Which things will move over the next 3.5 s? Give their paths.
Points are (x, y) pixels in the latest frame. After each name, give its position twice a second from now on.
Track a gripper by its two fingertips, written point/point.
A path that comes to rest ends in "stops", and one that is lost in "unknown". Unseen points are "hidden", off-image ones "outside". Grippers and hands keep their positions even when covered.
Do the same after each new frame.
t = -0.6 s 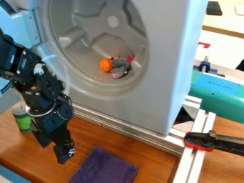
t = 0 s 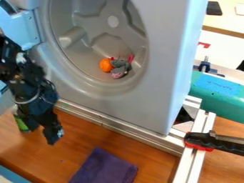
green can: (23, 117) (24, 117) (25, 117) (26, 117) (26, 117) (32, 113) (51, 116) (70, 120)
black robot gripper: (51, 144)/(33, 130) (33, 135)/(19, 122) (15, 127)/(5, 115) (12, 129)/(1, 118) (20, 137)/(4, 128) (27, 129)/(14, 119) (47, 133)/(34, 123) (64, 139)/(53, 129)

